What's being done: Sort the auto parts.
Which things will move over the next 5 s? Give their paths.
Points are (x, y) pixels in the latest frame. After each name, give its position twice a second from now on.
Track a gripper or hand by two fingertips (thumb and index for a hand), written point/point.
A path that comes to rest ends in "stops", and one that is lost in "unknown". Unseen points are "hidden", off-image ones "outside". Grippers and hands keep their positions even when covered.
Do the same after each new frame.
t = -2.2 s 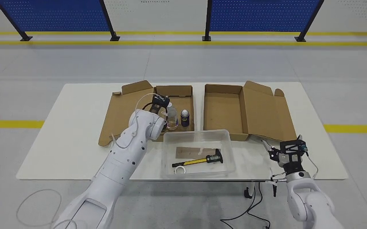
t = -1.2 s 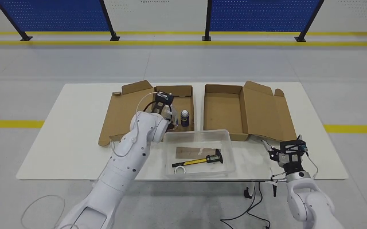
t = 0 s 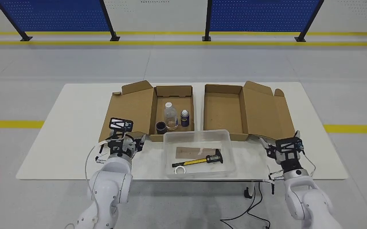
right gripper: (260, 138)/(298, 131) (224, 151)/(251, 125) (220, 160)/(235, 129) (220, 161)/(231, 129) (215, 161)/(225, 131) (211, 161)/(218, 132) (208, 162)/(213, 135) (209, 166)/(212, 142) (208, 165)/(209, 149) (207, 162)/(207, 155) (205, 159)/(206, 154)

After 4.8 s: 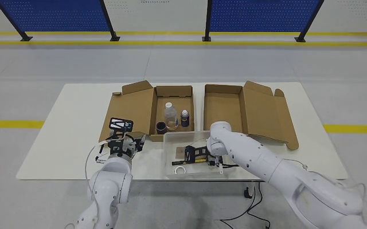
black and yellow caliper: (200, 160) (195, 153) (194, 135) (207, 119) (220, 103) (235, 95) (240, 97) (237, 104) (233, 111) (228, 119) (228, 119)
right gripper: (207, 161)/(207, 156) (203, 156)/(204, 152) (203, 143)/(205, 139) (213, 129)/(216, 125) (223, 115)/(226, 112) (235, 107)/(239, 106) (238, 109)/(243, 108) (235, 114)/(240, 114) (231, 117)/(240, 117) (225, 110)/(253, 109) (234, 107)/(266, 102)

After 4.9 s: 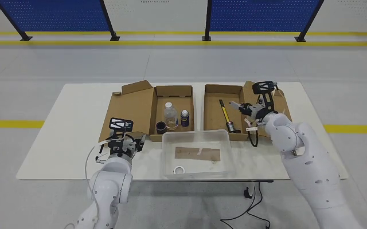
right gripper: (231, 103)/(262, 98) (250, 123)/(283, 117) (252, 128)/(284, 122) (253, 131)/(285, 124) (247, 134)/(277, 124) (231, 142)/(255, 123) (215, 149)/(233, 125) (205, 153)/(219, 126) (201, 154)/(214, 127) (195, 157)/(208, 132) (190, 162)/(201, 141)

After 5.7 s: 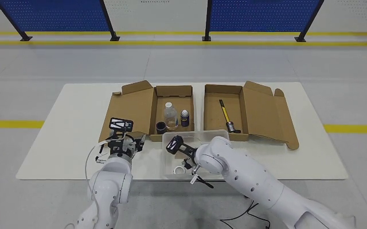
white ring: (179, 171) (179, 171) (179, 171) (182, 168) (186, 167) (186, 159) (197, 150) (207, 140) (225, 117) (228, 112) (223, 120)
right gripper: (182, 169)/(192, 155) (177, 172)/(186, 161) (178, 171)/(184, 165) (181, 168)/(186, 163) (185, 168)/(189, 164) (185, 161)/(189, 156) (196, 152)/(198, 146) (206, 142)/(207, 136) (224, 119)/(226, 113) (228, 114)/(231, 109) (222, 122)/(229, 116)

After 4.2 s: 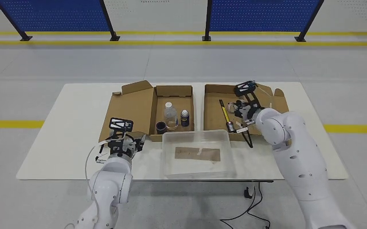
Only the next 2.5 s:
white ring: (232, 107) (226, 115) (222, 123) stops
right gripper: (232, 110)/(234, 104) (225, 117)/(228, 112) (221, 124)/(230, 117) (213, 114)/(232, 106) (228, 115)/(253, 110) (249, 121)/(278, 119)
human hand: outside (360, 175)/(364, 183) (353, 181)/(360, 189) outside outside outside

